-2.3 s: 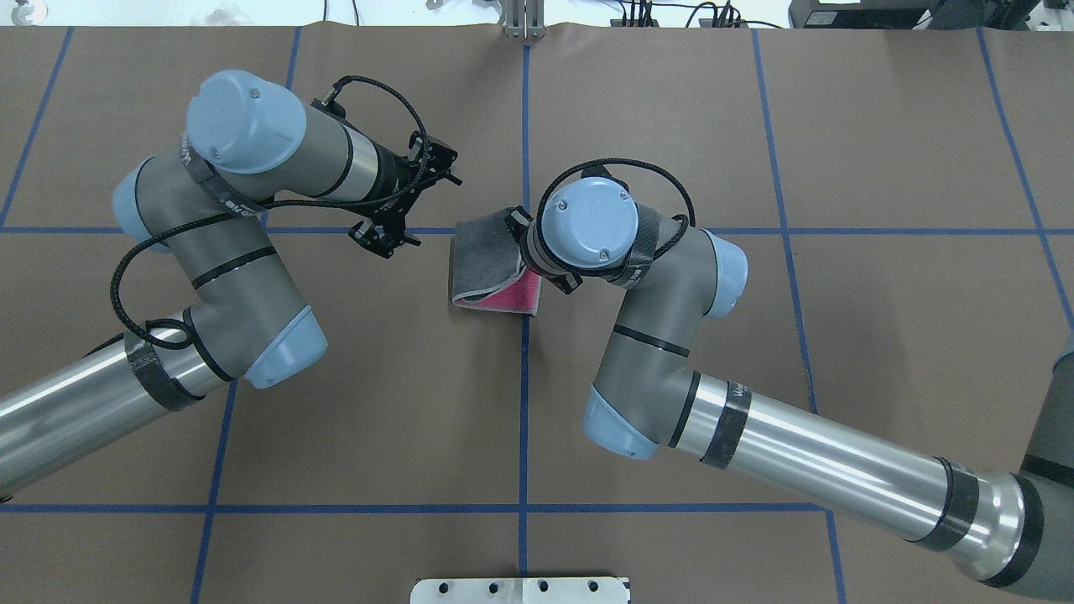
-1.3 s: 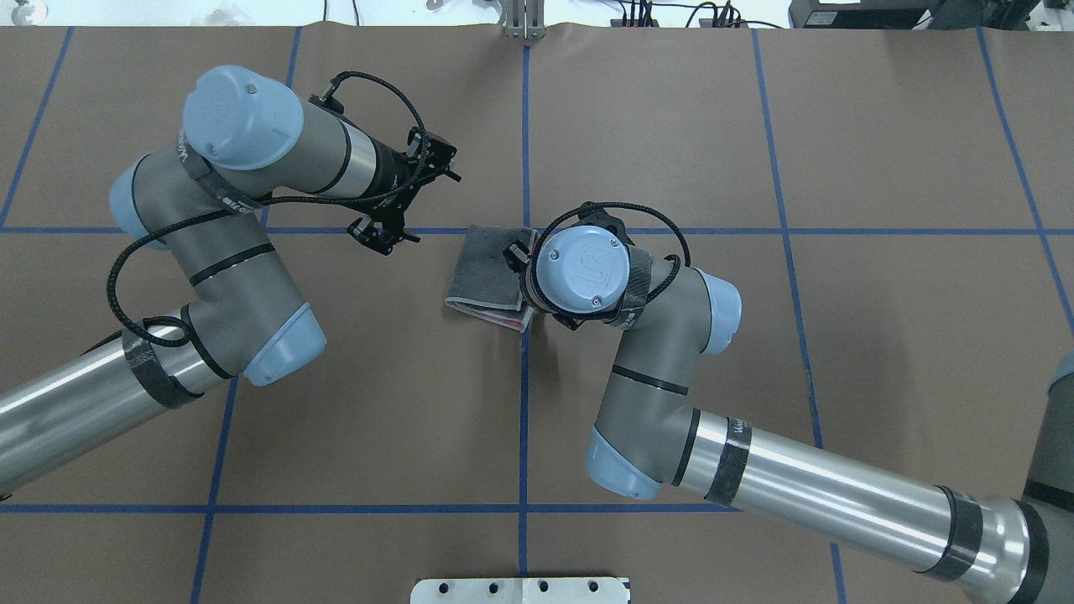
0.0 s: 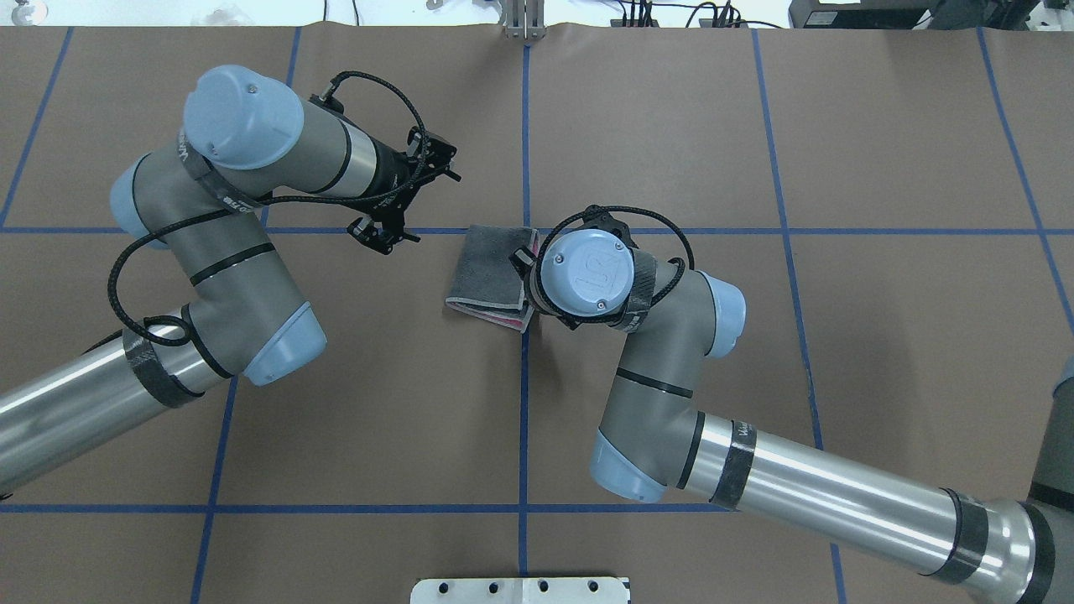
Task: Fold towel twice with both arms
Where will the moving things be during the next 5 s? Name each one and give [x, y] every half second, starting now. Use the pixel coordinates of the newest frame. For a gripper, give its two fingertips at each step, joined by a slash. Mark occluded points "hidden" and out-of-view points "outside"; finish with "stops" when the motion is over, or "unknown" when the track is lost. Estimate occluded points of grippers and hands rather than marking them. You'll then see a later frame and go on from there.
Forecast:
robot's right gripper: [534, 291]/[534, 291] [526, 313]/[526, 313] [530, 331]/[530, 331] [532, 311]/[532, 311] [533, 299]/[543, 309] [533, 263]/[573, 304] [529, 241]/[574, 280] [532, 251]/[568, 282] [539, 261]/[563, 281] [552, 272]/[553, 272] [555, 257]/[555, 258]

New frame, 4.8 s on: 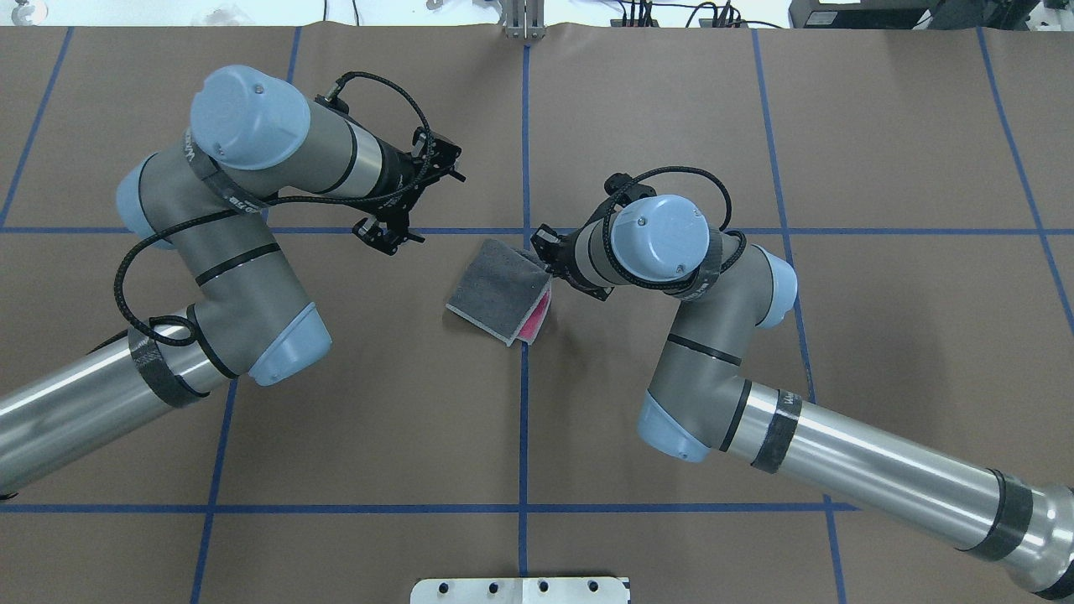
robot's left gripper: [422, 236]/[459, 181] [424, 237]/[461, 182] [426, 236]/[463, 181] [426, 237]/[463, 182] [481, 219]/[519, 165] [523, 242]/[560, 193] [538, 251]/[575, 204] [544, 244]/[580, 199] [561, 222]/[599, 174] [464, 224]/[511, 177] [241, 273]/[308, 253]
robot's right gripper: [551, 269]/[552, 269] [559, 243]/[560, 243] [547, 232]/[558, 243] [539, 200]/[584, 241] [574, 196]/[621, 237] [637, 177]/[685, 217] [683, 177]/[732, 215] [693, 181]/[743, 219] [696, 182]/[746, 219] [726, 187]/[777, 222] [783, 198]/[837, 228]

